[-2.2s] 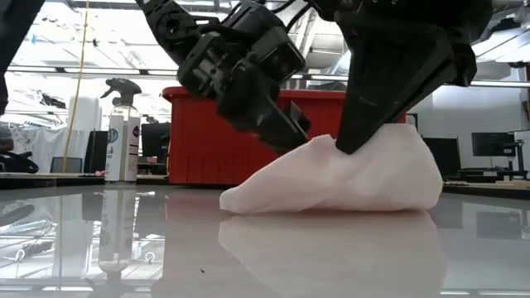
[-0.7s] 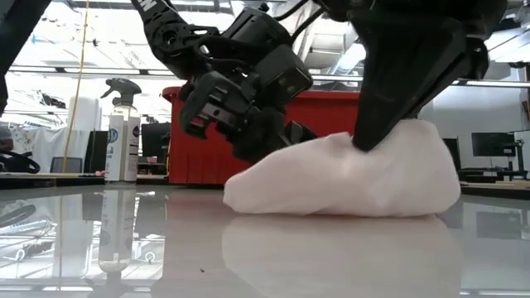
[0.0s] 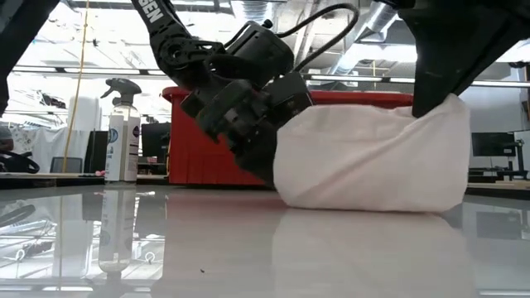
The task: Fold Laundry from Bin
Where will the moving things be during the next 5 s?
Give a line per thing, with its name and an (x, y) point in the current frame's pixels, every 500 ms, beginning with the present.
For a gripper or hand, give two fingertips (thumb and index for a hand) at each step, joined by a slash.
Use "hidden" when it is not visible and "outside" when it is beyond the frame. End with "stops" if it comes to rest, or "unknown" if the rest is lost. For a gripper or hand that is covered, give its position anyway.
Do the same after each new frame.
pale pink cloth: (374, 157) (386, 157) (392, 158) (401, 147) (394, 159) (394, 168) (393, 172) (391, 181) (388, 187) stops
robot's left gripper: (317, 199)/(317, 199) (328, 150)/(328, 150) (350, 176)/(350, 176) (344, 201)/(344, 201) (340, 202)/(340, 202) (337, 205)/(337, 205) (339, 202)/(339, 202) (341, 200)/(341, 200) (341, 197)/(341, 197) (340, 145)/(340, 145) (328, 126)/(328, 126)
robot's right gripper: (423, 117)/(423, 117) (428, 115)/(428, 115) (430, 114)/(431, 114) (441, 92)/(441, 92) (393, 114)/(394, 114) (400, 137)/(401, 137) (398, 147)/(399, 147) (384, 145)/(387, 143) (386, 141)/(402, 131) (401, 115)/(416, 117) (393, 132)/(407, 128)

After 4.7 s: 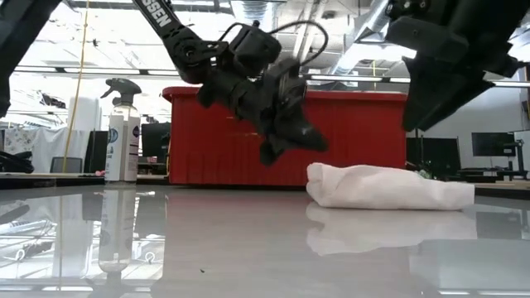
pale pink cloth: (385, 187) (385, 187) (385, 187) (373, 189) (366, 189) (379, 189) (396, 189) (413, 191) (431, 193) (448, 195) (480, 200)
robot's left gripper: (326, 147)/(326, 147) (346, 93)/(346, 93) (355, 135)/(355, 135) (346, 194)/(346, 194) (340, 145)/(340, 145) (324, 93)/(324, 93) (308, 68)/(308, 68) (293, 62)/(293, 62) (298, 58)/(298, 58) (384, 68)/(384, 68) (458, 207)/(458, 207)
robot's right gripper: (404, 130)/(420, 129) (401, 119)/(412, 121) (410, 132)/(418, 136) (413, 137)/(422, 141) (396, 156)/(430, 168) (367, 185)/(400, 195) (388, 206)/(407, 211) (499, 222)/(528, 231) (465, 122)/(511, 145) (451, 41)/(478, 63) (471, 14)/(492, 41)

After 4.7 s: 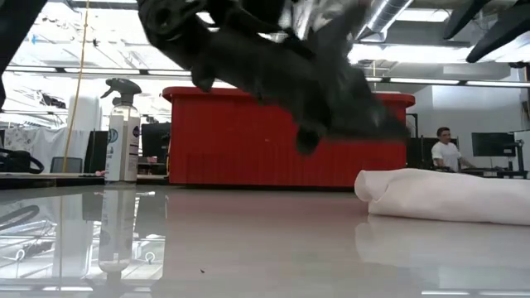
pale pink cloth: (455, 196) (497, 202) (528, 207) (528, 207) (528, 207) (528, 207) hidden hidden hidden hidden hidden
robot's left gripper: (413, 134)/(413, 134) outside outside outside outside outside outside outside outside outside (228, 17)/(232, 4)
robot's right gripper: (449, 37)/(472, 59) outside/(508, 13) outside/(524, 1) outside outside outside outside outside outside (314, 17)/(325, 21) (303, 66)/(308, 66)

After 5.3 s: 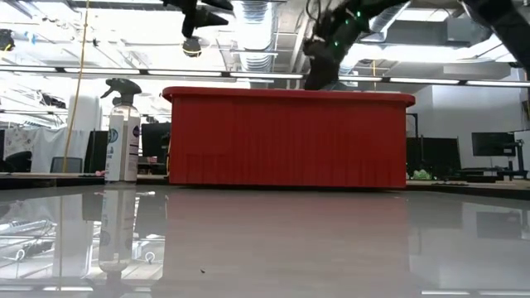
robot's left gripper: (228, 22)/(233, 9) (217, 28)/(222, 16) (214, 33)/(219, 21) (207, 38)/(213, 26) (205, 39)/(211, 28) (203, 43)/(209, 32) (202, 44)/(209, 33) (202, 45)/(209, 34) (199, 46)/(207, 37) (220, 72)/(228, 62) (215, 51)/(221, 40)
robot's right gripper: (303, 90)/(307, 95) (289, 101)/(297, 104) (267, 123)/(275, 127) (271, 114)/(280, 115) (287, 137)/(296, 141) (285, 153)/(294, 155) (262, 153)/(269, 158) (263, 150)/(263, 150) (326, 97)/(326, 97) (293, 83)/(296, 85) (236, 104)/(240, 106)

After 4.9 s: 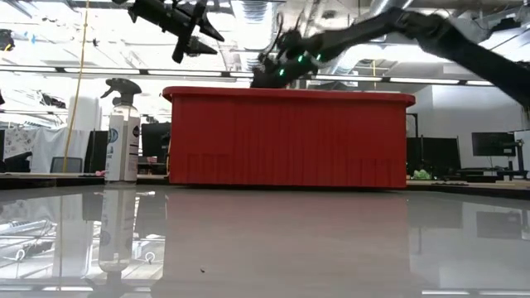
white patterned garment: hidden hidden hidden hidden hidden (262, 82) (261, 72) (261, 71) (262, 71) (258, 69) (242, 57)
black garment: hidden hidden hidden hidden hidden (291, 71) (296, 61) (297, 61) (297, 61) (296, 60) hidden
hand on the right: outside outside (331, 87)/(312, 151) (346, 83)/(364, 112) outside outside outside outside outside outside outside
robot's left gripper: (217, 53)/(223, 41) (211, 56)/(218, 45) (211, 57)/(218, 46) (210, 59)/(217, 48) (209, 58)/(217, 48) (230, 58)/(238, 50) (256, 57)/(261, 41) (252, 46)/(254, 30) (261, 52)/(263, 36) (260, 56)/(261, 54) outside
robot's right gripper: (242, 97)/(246, 99) (227, 131)/(229, 131) (252, 165)/(252, 163) (246, 174)/(246, 172) (259, 109)/(259, 109) (281, 36)/(282, 36) (282, 23)/(282, 23) (285, 28)/(285, 28) (284, 27)/(284, 27) (280, 23)/(280, 23) (297, 38)/(301, 36)

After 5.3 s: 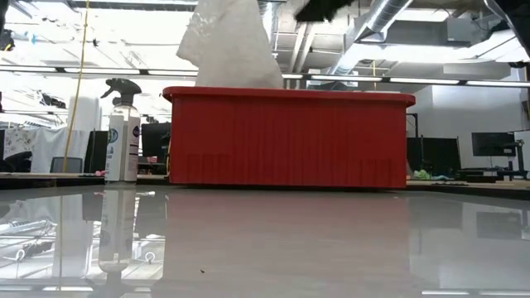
white patterned garment: (233, 50) (219, 45) (199, 43) (190, 43) (190, 43) (191, 43) (227, 34) (239, 29) (228, 48) (243, 131) (257, 157)
robot's right gripper: (292, 13)/(295, 18) (286, 18)/(282, 29) (287, 26)/(280, 39) (265, 33)/(256, 42) (243, 63)/(236, 69) (247, 86)/(246, 86) (281, 5)/(281, 5) outside outside outside outside

